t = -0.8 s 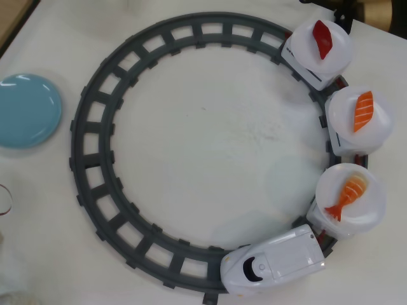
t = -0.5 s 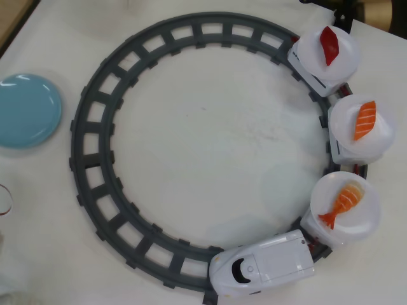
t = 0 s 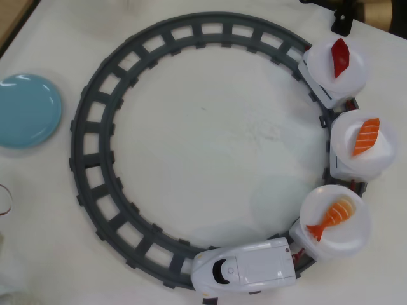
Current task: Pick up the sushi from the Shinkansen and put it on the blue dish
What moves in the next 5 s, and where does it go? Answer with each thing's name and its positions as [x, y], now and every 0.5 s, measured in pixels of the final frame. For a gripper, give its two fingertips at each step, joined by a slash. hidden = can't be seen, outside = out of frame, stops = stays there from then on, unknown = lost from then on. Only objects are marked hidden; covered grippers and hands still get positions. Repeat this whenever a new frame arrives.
shrimp sushi: [333, 217] [321, 229] [307, 239] [292, 248] [275, 255] [258, 259] [240, 261] [222, 263] [203, 263] [185, 260] [135, 189]
salmon sushi: [366, 137] [365, 153] [362, 169] [357, 184] [350, 198] [341, 212] [330, 225] [317, 237] [303, 247] [287, 255] [270, 260]
red tuna sushi: [340, 57] [349, 70] [357, 85] [363, 99] [367, 114] [369, 131] [369, 146] [367, 163] [363, 179] [357, 193] [348, 208]
white toy Shinkansen engine: [244, 268] [225, 269] [206, 268] [188, 265] [172, 259] [156, 252] [140, 242] [126, 231] [115, 220] [107, 207] [101, 193]
train car with white plate: [333, 222] [321, 234] [307, 245] [293, 253] [277, 260] [260, 265] [242, 268] [223, 268] [205, 267] [186, 263] [170, 256]
train car with white plate: [363, 145] [362, 160] [358, 176] [353, 191] [346, 205] [336, 219] [325, 230] [312, 241] [298, 250] [283, 257] [266, 262]
train car with white plate: [335, 71] [343, 84] [351, 98] [356, 112] [361, 126] [363, 141] [363, 155] [360, 171] [355, 186] [349, 200] [340, 213]
white robot gripper: outside outside outside outside [17, 135]/[25, 157] [117, 128]/[120, 159] [201, 199]/[194, 234] [215, 246]/[205, 276] [215, 252]/[204, 278] [197, 252]/[189, 271] [146, 183]/[142, 201]

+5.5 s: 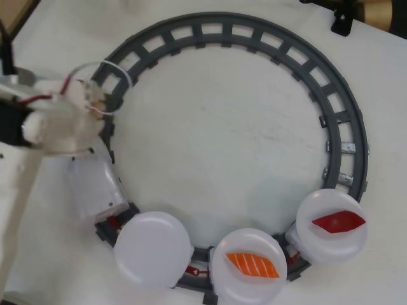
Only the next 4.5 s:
shrimp sushi: [78, 102] [0, 107] stops
salmon sushi: [253, 265] [235, 267] [215, 267] [196, 264] [178, 258] [160, 251] [145, 242] [130, 231] [116, 218] [104, 203]
red tuna sushi: [339, 222] [328, 234] [314, 246] [298, 255] [280, 262] [261, 268] [243, 270] [223, 271] [203, 269] [183, 265]
white toy Shinkansen engine: [95, 179] [91, 163] [88, 147] [87, 131] [89, 117] [92, 103] [97, 90] [104, 79] [112, 68] [122, 57]
train car with white plate: [154, 250] [139, 240] [125, 229] [113, 216] [103, 201] [94, 186] [88, 171] [84, 155] [82, 140] [83, 123]
train car with white plate: [249, 266] [231, 268] [211, 267] [193, 264] [175, 259] [158, 251] [144, 242] [129, 232] [116, 219] [104, 204]
train car with white plate: [330, 226] [318, 238] [304, 247] [289, 255] [271, 261] [254, 265] [235, 267] [216, 268] [198, 266] [179, 261]
white robot gripper: [88, 95]/[88, 114] [10, 100]/[11, 118] [6, 102]/[7, 119] [3, 100]/[5, 123] [2, 99]/[7, 124] [2, 98]/[9, 124] outside outside outside outside

